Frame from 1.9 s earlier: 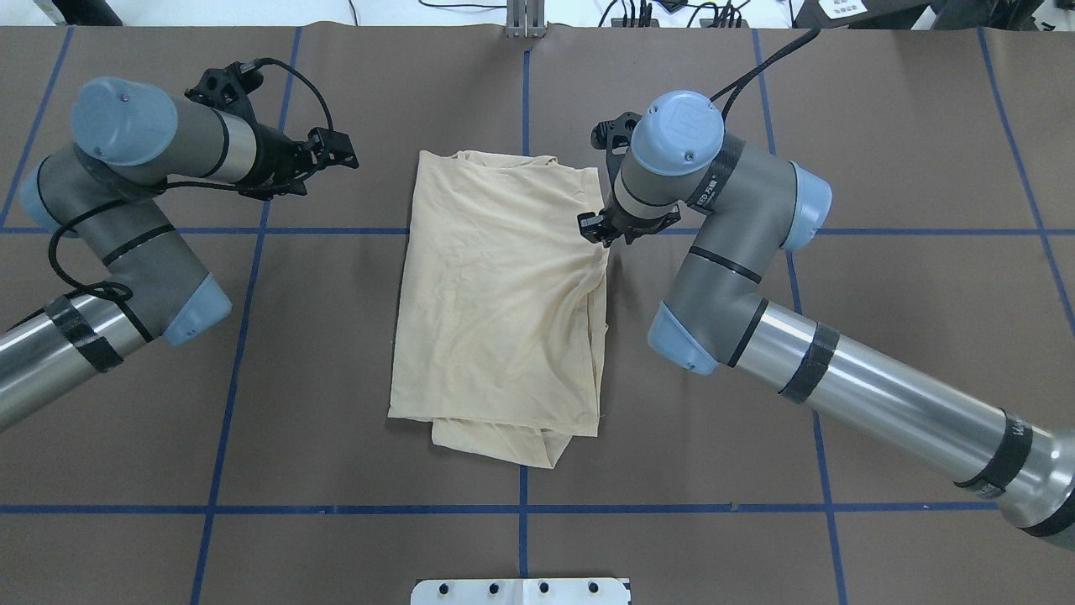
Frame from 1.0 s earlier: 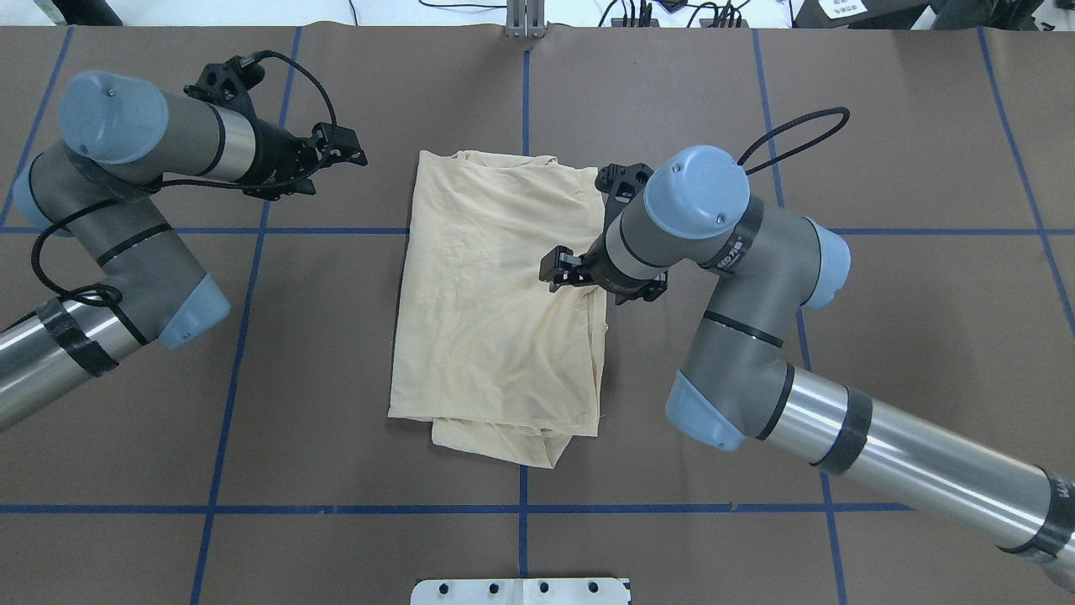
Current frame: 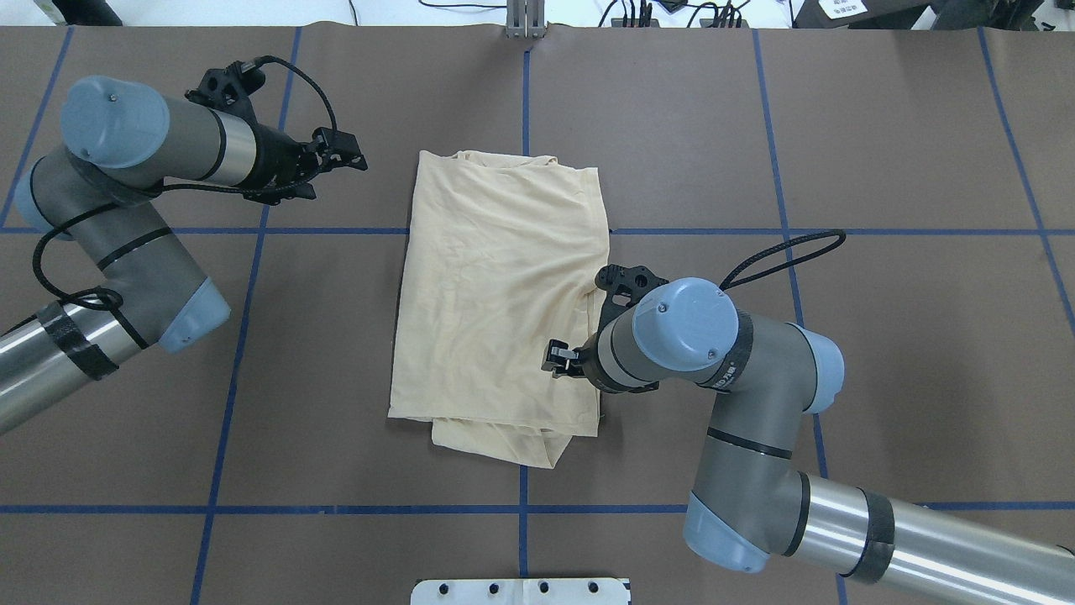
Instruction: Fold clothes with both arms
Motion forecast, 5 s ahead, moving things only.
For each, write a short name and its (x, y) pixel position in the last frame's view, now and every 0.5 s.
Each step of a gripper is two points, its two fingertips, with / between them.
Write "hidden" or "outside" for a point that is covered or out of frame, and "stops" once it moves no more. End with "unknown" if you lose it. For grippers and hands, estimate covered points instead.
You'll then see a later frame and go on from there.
robot's left gripper: (317, 191)/(364, 165) (317, 192)/(364, 166) (316, 192)/(364, 167) (316, 194)/(363, 168) (316, 194)/(363, 168) (317, 193)/(364, 167) (318, 194)/(365, 168) (338, 224)/(384, 193) (363, 321)/(402, 283) (379, 390)/(420, 352) (381, 410)/(425, 374)
robot's right gripper: (556, 371)/(605, 383) (559, 368)/(600, 379) (563, 368)/(603, 378) (572, 371)/(589, 375) (583, 374)/(584, 374) (597, 381)/(597, 381) (598, 384)/(601, 385) (567, 375)/(619, 388) (548, 372)/(608, 398) stops

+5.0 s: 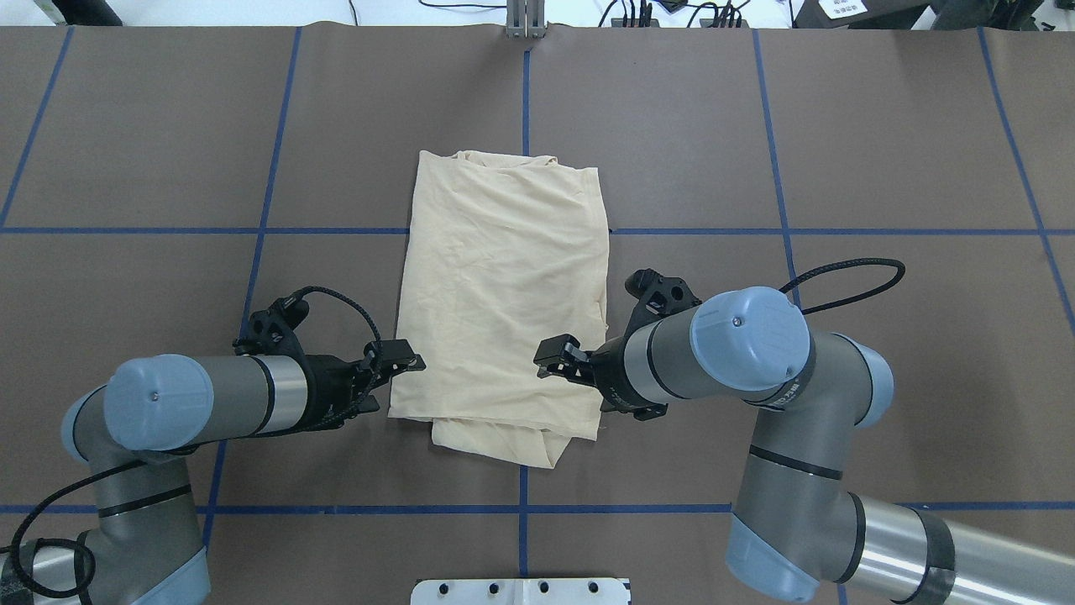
robot's left gripper: (381, 409)/(424, 373) (388, 421)/(432, 386) (388, 422)/(432, 389) (388, 424)/(431, 391) (393, 428)/(433, 398) (415, 416)/(422, 410) (418, 413)/(421, 411) (405, 415)/(428, 397) (392, 419)/(430, 389) (394, 419)/(431, 391) (413, 407)/(421, 402)

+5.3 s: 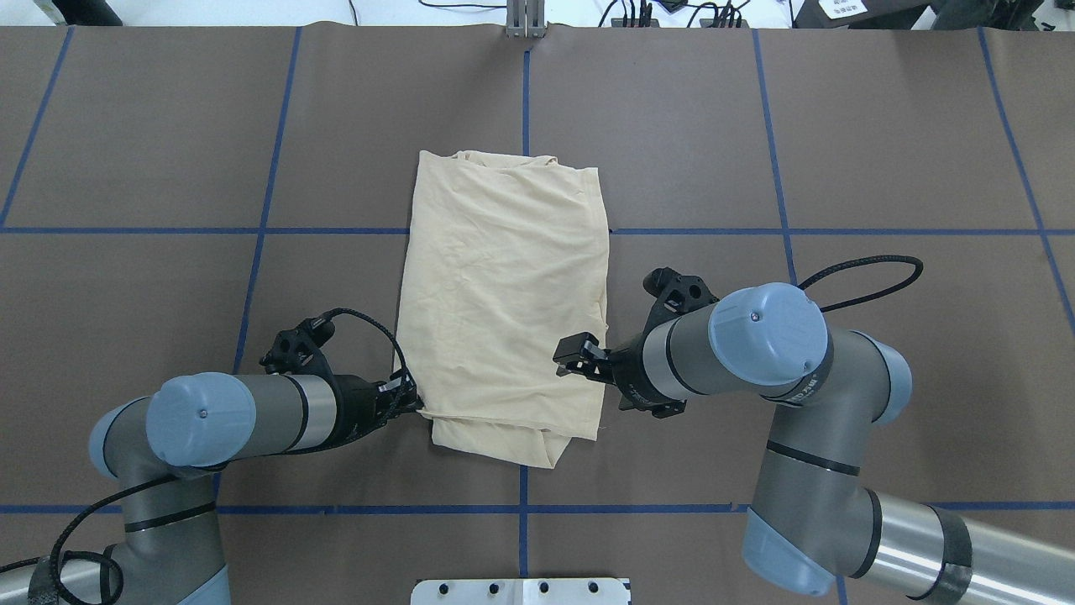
robot's right gripper: (562, 371)/(619, 401) (556, 389)/(614, 418) (546, 404)/(605, 432) (536, 401)/(591, 436) (533, 401)/(585, 439) (531, 407)/(583, 445) stops

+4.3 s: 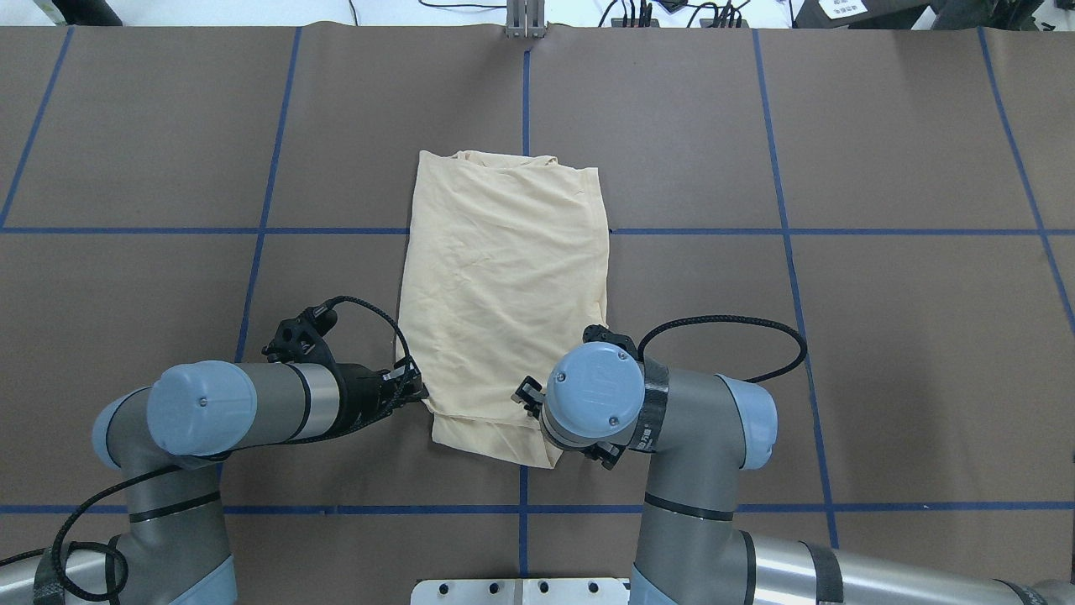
cream garment: (504, 302) (504, 302) (504, 302) (504, 302) (504, 302) (504, 302) (506, 305) (509, 307) (512, 310) (511, 327) (508, 351)
robot's left gripper: (424, 391)/(424, 390) (424, 391)/(424, 390) (423, 391)/(424, 390) (422, 391)/(423, 390) (422, 391)/(423, 390) (423, 392)/(424, 391) (423, 392)/(424, 391) (423, 392)/(424, 391) (426, 396)/(427, 395) (445, 462)/(446, 461) (451, 491)/(452, 491)
robot's right gripper: (536, 412)/(589, 450) (535, 414)/(587, 451) (534, 413)/(587, 450) (534, 416)/(576, 446) (530, 418)/(565, 442) (532, 418)/(567, 443) (537, 422)/(559, 438) (545, 422)/(547, 423) (560, 433)/(562, 434) (573, 465)/(574, 466) (570, 464)/(572, 465)

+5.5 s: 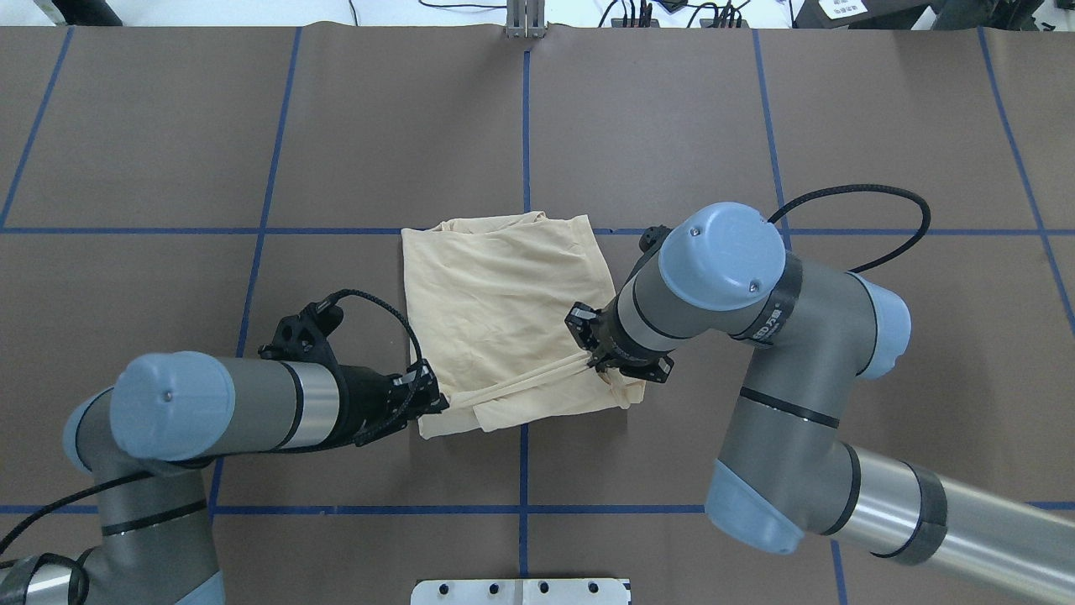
cream garment: (512, 323) (506, 302) (501, 285) (498, 277) stops
robot's left gripper: (443, 401)/(444, 400) (422, 292)/(423, 292) (418, 237)/(419, 236) (411, 208)/(412, 208) (422, 203)/(422, 203) (425, 202)/(426, 201) (418, 206)/(433, 193) (381, 199)/(425, 159) (332, 196)/(383, 159) (311, 197)/(364, 161) (306, 197)/(358, 162)
robot's right gripper: (594, 364)/(596, 365) (582, 305)/(583, 306) (563, 257)/(565, 258) (554, 224)/(555, 225) (551, 221)/(552, 222) (547, 219)/(548, 220) (543, 210)/(554, 217) (525, 178)/(575, 211) (484, 231)/(543, 253) (481, 267)/(522, 268) (483, 257)/(519, 255)

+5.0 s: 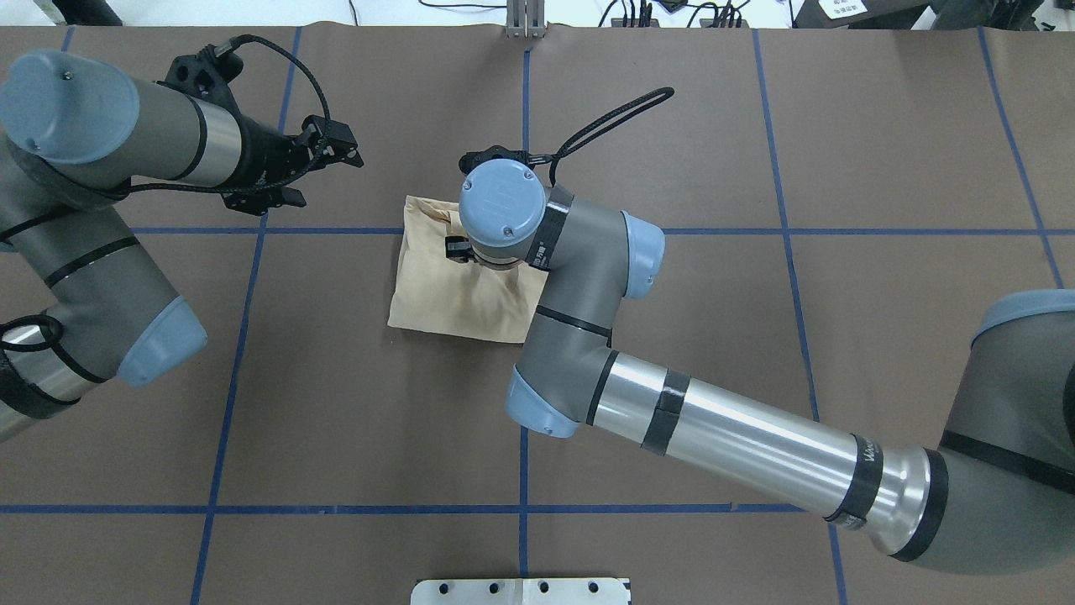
robot's left gripper: (306, 197)/(359, 161) (302, 199)/(354, 164) (299, 196)/(351, 161) (267, 186)/(322, 153) (150, 178)/(211, 156) (68, 174)/(130, 153) (51, 196)/(115, 183) outside/(9, 200) outside outside outside
robot's right gripper: (483, 259)/(519, 257) (493, 219)/(525, 217) (504, 171)/(540, 169) (526, 140)/(588, 141) (640, 132)/(705, 135) (768, 153)/(835, 153) (859, 165)/(929, 164) (969, 165)/(1041, 155) (1054, 169)/outside outside outside

